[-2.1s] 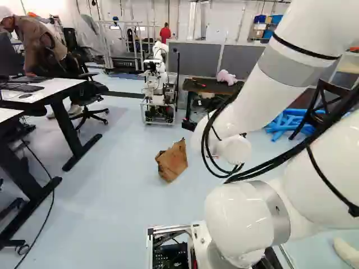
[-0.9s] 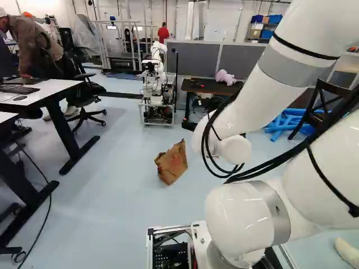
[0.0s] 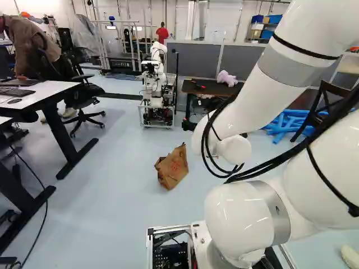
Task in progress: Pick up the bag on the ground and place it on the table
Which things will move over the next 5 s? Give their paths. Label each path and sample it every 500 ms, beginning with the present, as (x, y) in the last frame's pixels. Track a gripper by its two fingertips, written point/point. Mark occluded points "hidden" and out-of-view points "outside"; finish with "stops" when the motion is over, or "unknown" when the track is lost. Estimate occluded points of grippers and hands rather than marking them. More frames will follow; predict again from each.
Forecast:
brown paper bag: (172, 167) (176, 172) (183, 178) (188, 184) (188, 189) stops
robot's right gripper: (186, 121)/(210, 120) (186, 121)/(210, 120) (186, 121)/(210, 120) (186, 121)/(210, 120) (186, 121)/(210, 120) (185, 121)/(209, 120) (184, 127)/(206, 126) (183, 134)/(205, 133) (182, 140)/(203, 138) (181, 142)/(201, 141) (181, 147)/(200, 145)

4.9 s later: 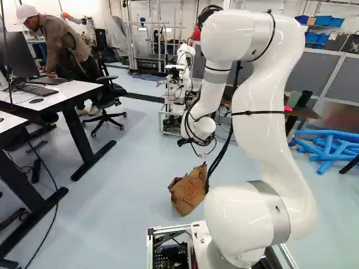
robot's right gripper: (181, 146)/(200, 144) (180, 150)/(199, 149) (181, 155)/(199, 155) (181, 159)/(200, 163) (182, 162)/(199, 171) (183, 167)/(197, 179) (184, 173)/(196, 187) (184, 176)/(195, 190) (183, 175)/(193, 189) (184, 181)/(188, 187) (186, 184)/(186, 184)

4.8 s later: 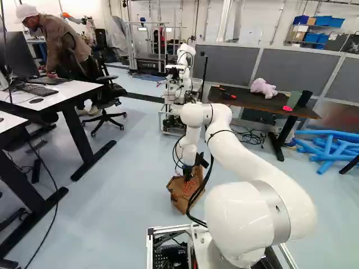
brown paper bag: (186, 189) (186, 186) (187, 184) (188, 182) (188, 180) (189, 181) (190, 181) (192, 183) (193, 186) (194, 183) (195, 178)
robot's right gripper: (186, 184)/(186, 185) (186, 182)/(186, 182) (187, 180)/(187, 180) (187, 178)/(188, 178) (188, 176)/(188, 177) (189, 175)/(189, 175) (190, 176)/(191, 176) (192, 178)/(193, 178) (194, 180)/(195, 181) (195, 177)/(196, 177) (196, 172)/(197, 173)

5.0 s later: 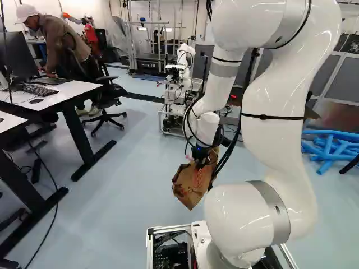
brown paper bag: (195, 178) (197, 173) (198, 167) (198, 161) (197, 155) (196, 149) (195, 146) stops
robot's right gripper: (196, 172)/(197, 173) (198, 167)/(198, 168) (199, 161)/(199, 162) (199, 155)/(200, 156) (199, 149)/(199, 150) (198, 143)/(198, 144) (197, 138)/(198, 139) stops

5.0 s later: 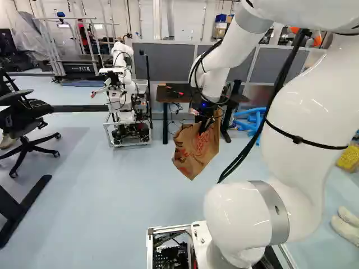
brown paper bag: (196, 146) (196, 145) (196, 145) (196, 145) (196, 145) (196, 145) (196, 142) (197, 139) (197, 135) (197, 129) (197, 123)
robot's right gripper: (197, 138)/(198, 139) (197, 138)/(198, 139) (197, 138)/(198, 139) (197, 138)/(198, 139) (197, 138)/(198, 139) (197, 138)/(198, 139) (198, 137)/(198, 137) (198, 132)/(199, 133) (198, 127)/(199, 128) (198, 122)/(199, 122) (199, 115)/(199, 116)

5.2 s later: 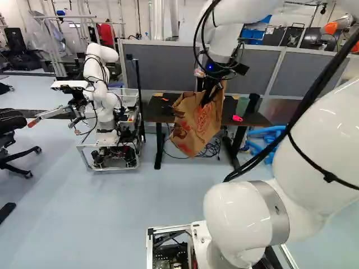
brown paper bag: (197, 120) (197, 119) (197, 119) (197, 119) (197, 119) (197, 119) (197, 119) (197, 118) (198, 116) (199, 114) (199, 111)
robot's right gripper: (199, 112)/(200, 113) (199, 111)/(200, 112) (199, 111)/(200, 112) (199, 111)/(200, 112) (199, 111)/(200, 112) (199, 111)/(200, 112) (199, 111)/(200, 112) (198, 110)/(199, 111) (198, 109)/(199, 109) (201, 106)/(201, 106) (198, 103)/(199, 103)

